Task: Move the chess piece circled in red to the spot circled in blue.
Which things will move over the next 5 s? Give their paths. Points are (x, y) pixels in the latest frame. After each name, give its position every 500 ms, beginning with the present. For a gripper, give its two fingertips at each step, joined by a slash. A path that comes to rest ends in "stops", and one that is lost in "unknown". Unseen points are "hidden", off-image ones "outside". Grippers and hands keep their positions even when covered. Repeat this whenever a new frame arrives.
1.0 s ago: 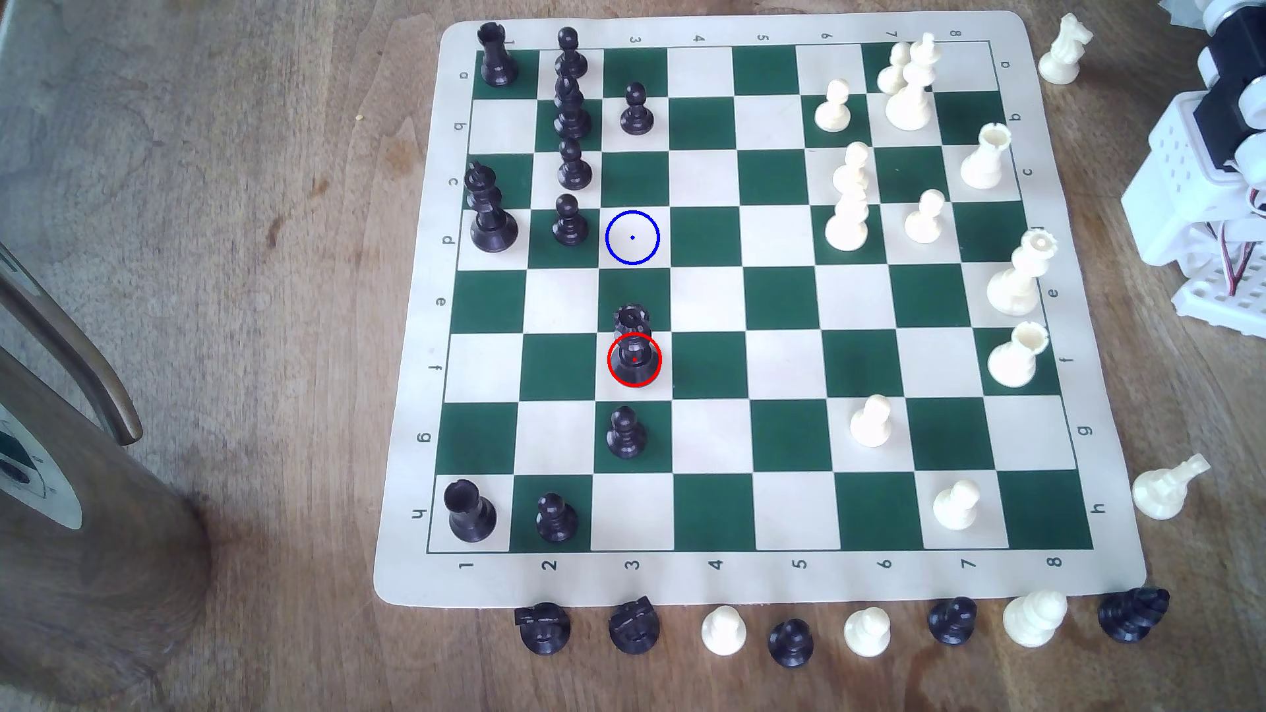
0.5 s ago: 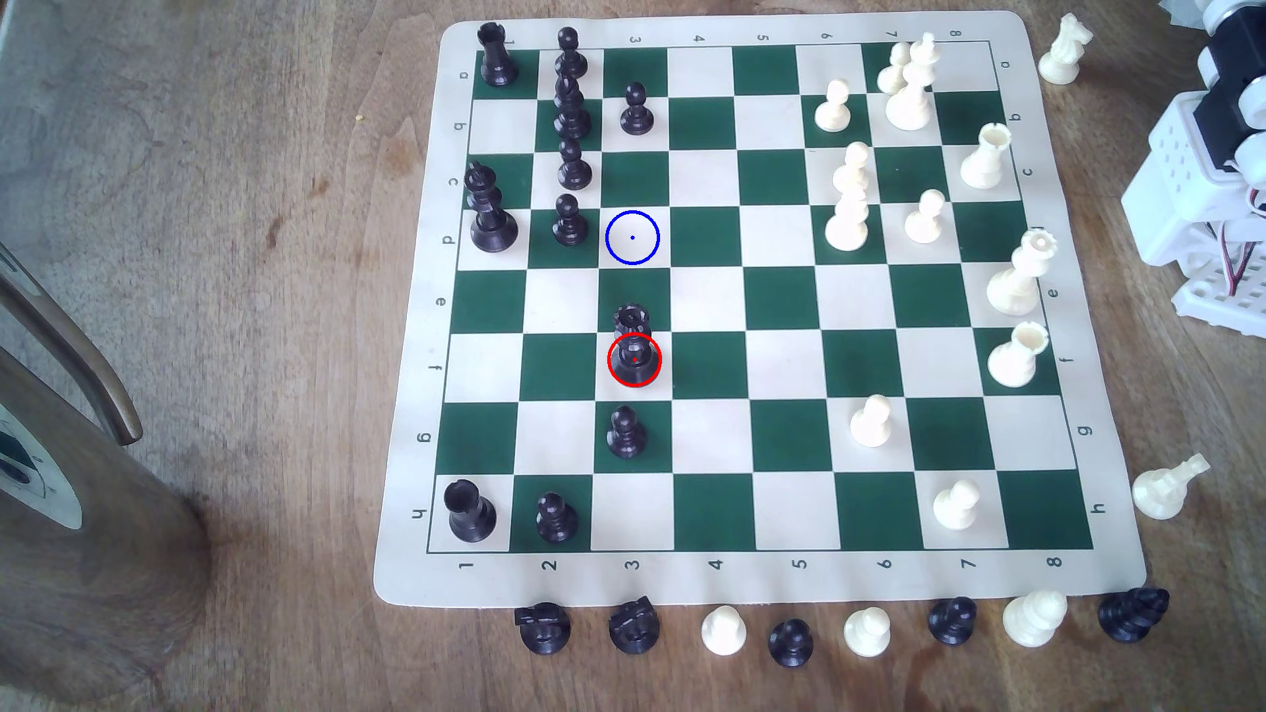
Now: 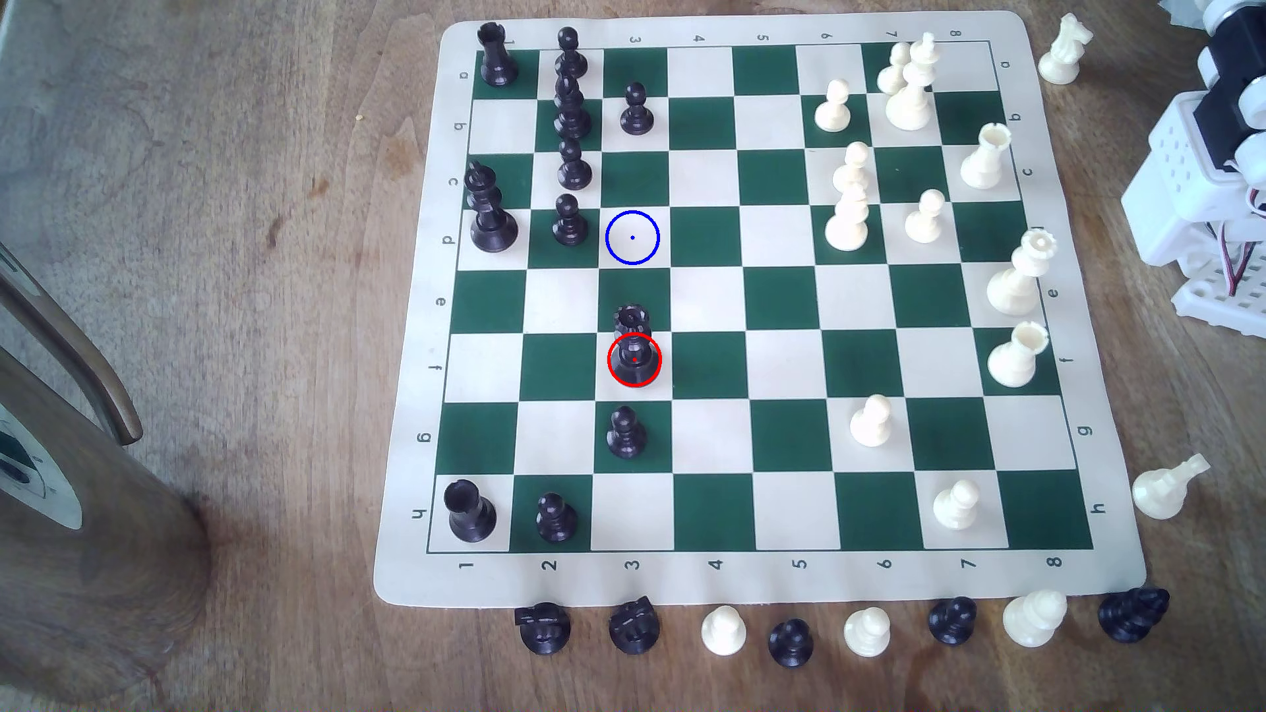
black chess queen: (633, 346) (633, 346) (633, 346) (633, 346) (633, 346) (633, 345) (633, 345) (633, 344) (633, 311) (609, 179) (626, 195)
gripper: outside outside (802, 224)/(801, 223) (635, 304)/(632, 283) (624, 321)/(623, 290) (616, 340)/(615, 309) (615, 346)/(615, 320) (617, 346)/(616, 328) (629, 340)/(629, 324) (613, 138)/(616, 123) (614, 178)/(617, 164)

